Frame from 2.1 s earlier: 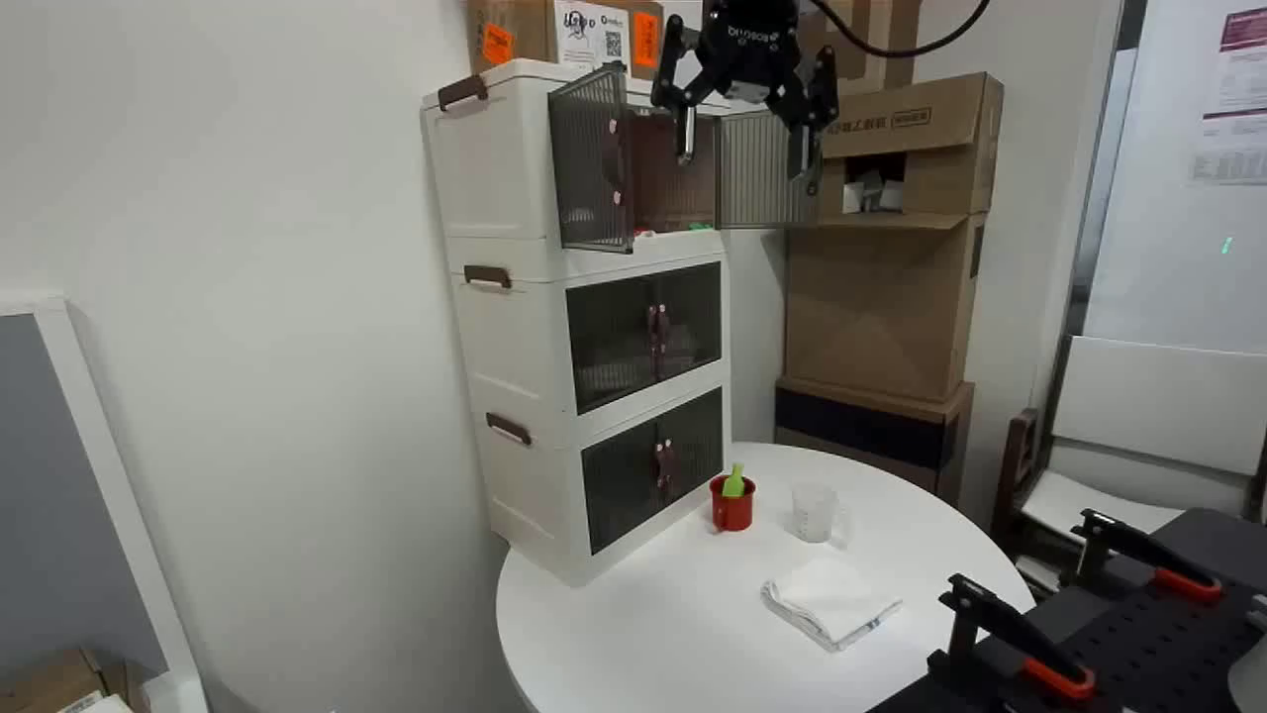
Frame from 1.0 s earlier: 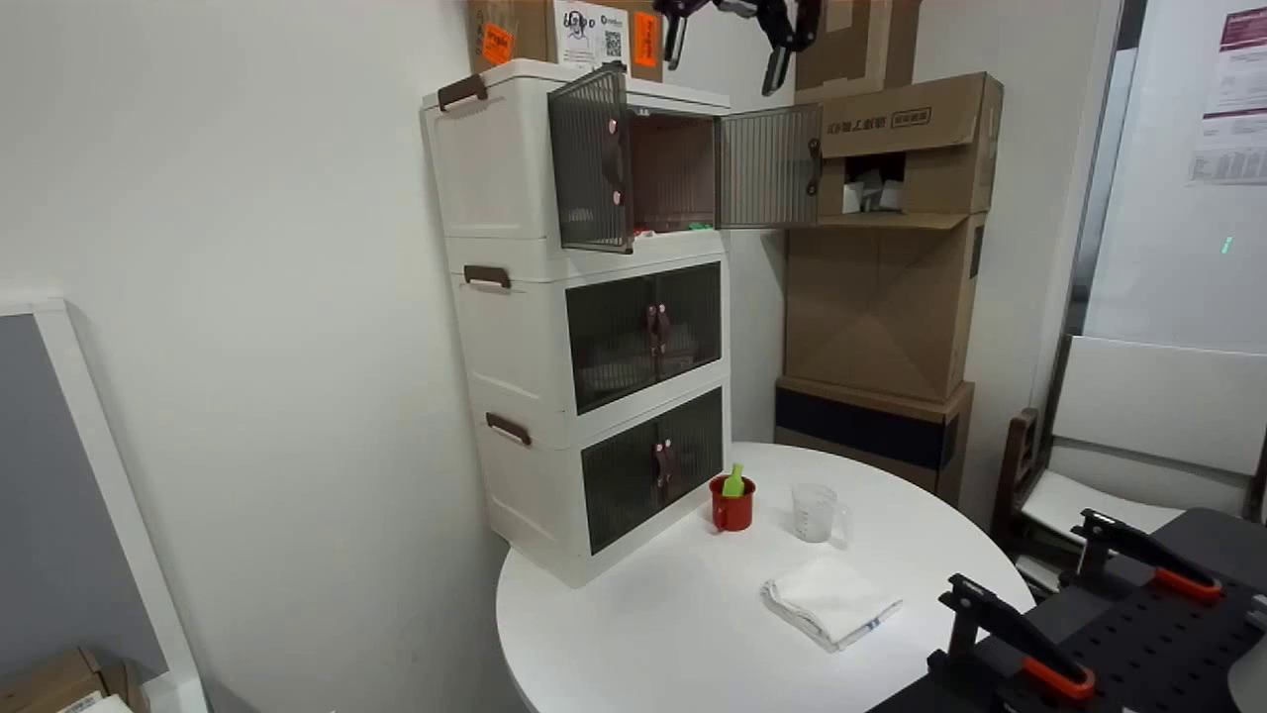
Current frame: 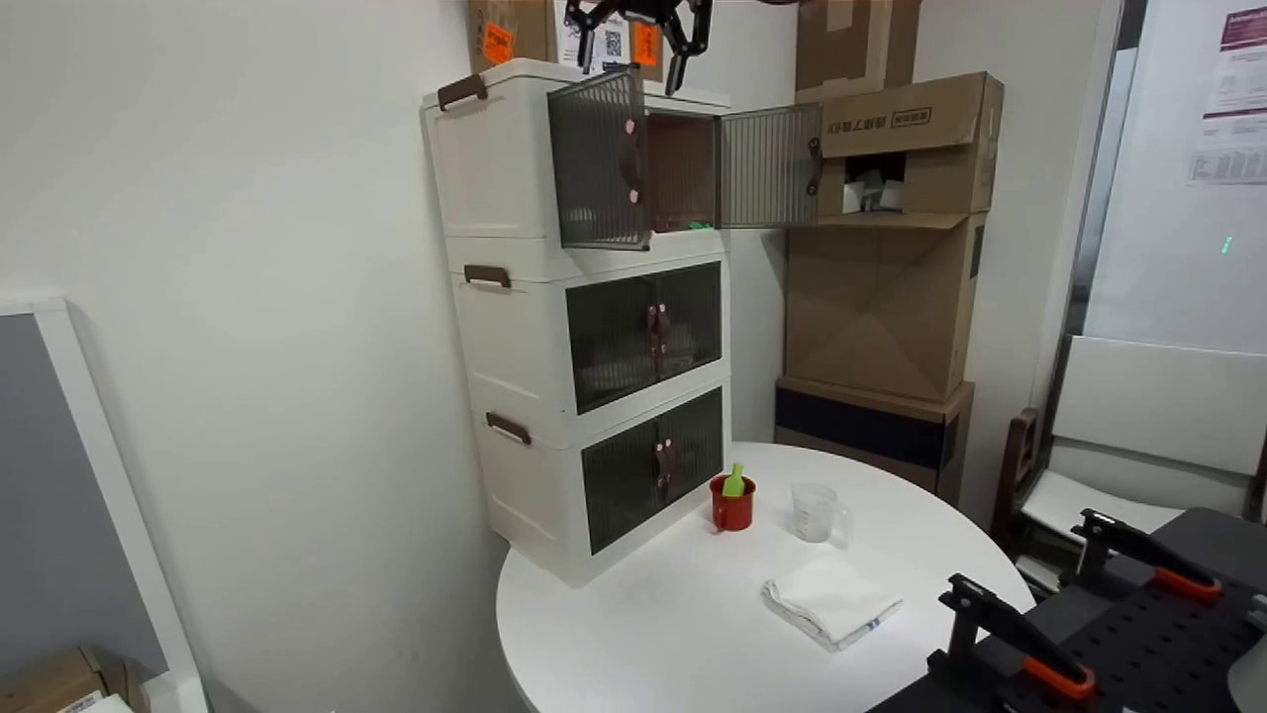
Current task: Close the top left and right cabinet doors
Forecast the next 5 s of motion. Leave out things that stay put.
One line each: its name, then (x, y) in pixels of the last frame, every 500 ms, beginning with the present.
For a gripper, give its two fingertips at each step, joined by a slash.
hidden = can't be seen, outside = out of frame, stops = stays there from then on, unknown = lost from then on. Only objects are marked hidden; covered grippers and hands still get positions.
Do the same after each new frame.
gripper: (669, 96)/(592, 78) (647, 93)/(571, 73) (700, 103)/(631, 100) (688, 85)/(630, 69) (677, 97)/(621, 77) (778, 112)/(696, 104) (1049, 107)/(956, 127) (1072, 107)/(984, 128) (1100, 94)/(1017, 126) (1133, 52)/(1081, 76) (1048, 76)/(1031, 90)

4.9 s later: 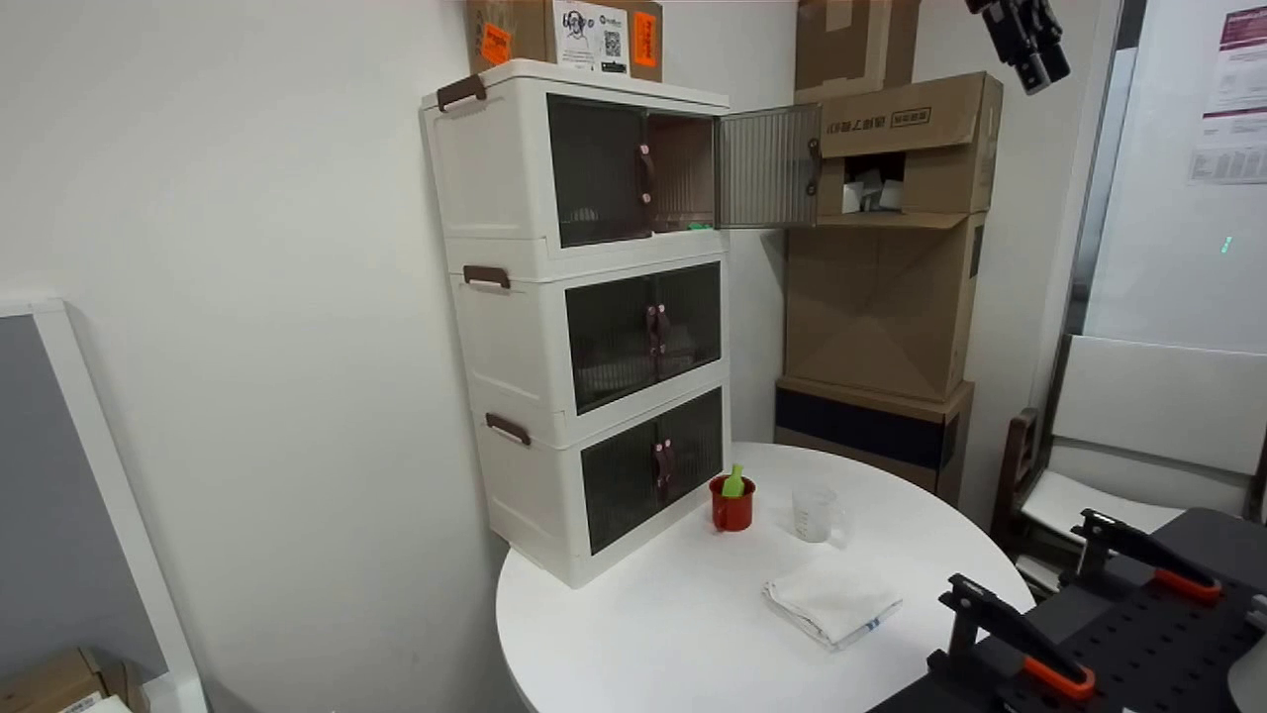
gripper: (1059, 77)/(1040, 91) (999, 60)/(976, 75) (961, 66)/(934, 79) (958, 63)/(930, 77) (938, 61)/(909, 77) (909, 86)/(885, 94) (867, 97)/(846, 104) (831, 107)/(813, 114) (813, 112)/(797, 118) (743, 79)/(741, 80) (746, 56)/(746, 49)

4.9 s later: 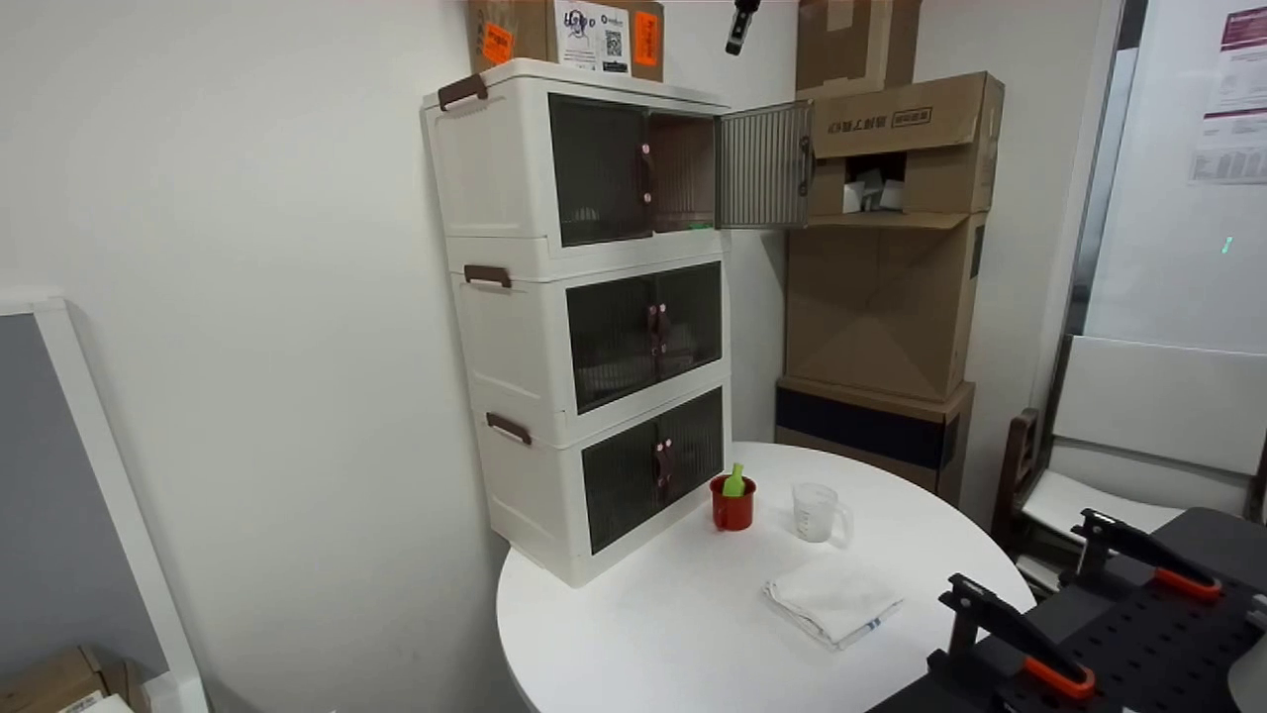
ribbed translucent cabinet door: (764, 168) (761, 168) (759, 167) (755, 166) (734, 168) (718, 168) (709, 169) (697, 171) (693, 171) stops
gripper: (734, 55)/(736, 48) (836, 75)/(826, 84) (835, 123)/(823, 139) (789, 142)/(781, 157) (752, 143)/(741, 155) (750, 151)/(729, 154) (735, 141)/(714, 141) (713, 145)/(687, 148) (703, 142)/(672, 145) (702, 150)/(667, 151) (700, 156)/(664, 157)

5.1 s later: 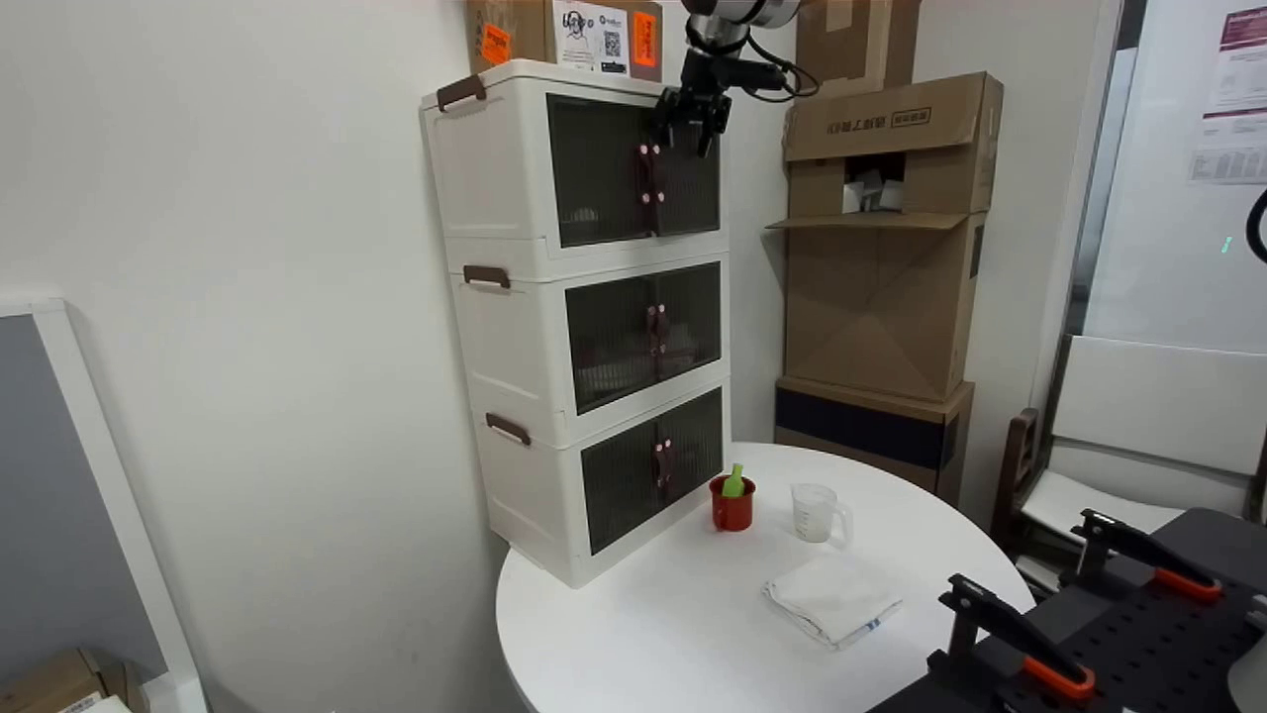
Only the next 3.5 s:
gripper: (700, 156)/(664, 157) (717, 150)/(682, 152) (722, 159)/(689, 164) (697, 178)/(671, 185) (697, 182)/(672, 189) (717, 171)/(686, 177) (765, 181)/(726, 189) (787, 184)/(740, 193)

